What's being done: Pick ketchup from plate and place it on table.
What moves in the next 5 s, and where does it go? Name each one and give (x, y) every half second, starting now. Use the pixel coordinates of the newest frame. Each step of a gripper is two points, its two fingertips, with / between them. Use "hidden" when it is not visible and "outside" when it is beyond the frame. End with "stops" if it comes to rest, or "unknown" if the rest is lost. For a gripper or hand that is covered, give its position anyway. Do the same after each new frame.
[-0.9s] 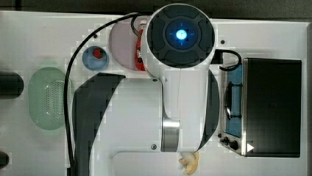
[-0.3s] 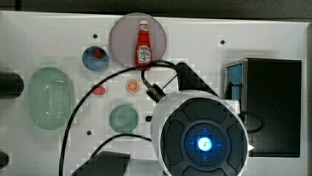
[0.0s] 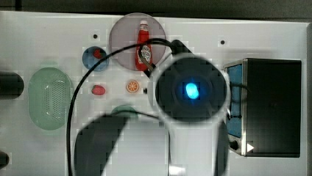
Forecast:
red ketchup bottle: (143, 47) (143, 47) (143, 47) (143, 47) hidden (143, 38) (143, 38) hidden hidden (172, 64) (175, 94)
gripper: (181, 102)/(157, 78) (162, 84)/(142, 67) (156, 73)/(136, 62) (158, 61)/(138, 57) (156, 55)/(137, 54) (154, 51)/(135, 51) (151, 47)/(138, 47) (154, 51)/(140, 50) (165, 40)/(145, 38) (179, 80)/(159, 76) (182, 110)/(165, 106)

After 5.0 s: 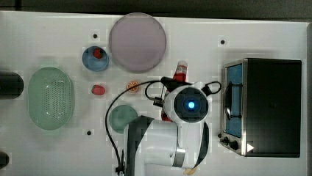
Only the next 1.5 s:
red ketchup bottle: (176, 94) (167, 102) (165, 104) (165, 104)
gripper: (182, 109)/(165, 104) (175, 115)/(159, 111) (179, 110)/(159, 104) (182, 102)/(160, 88)

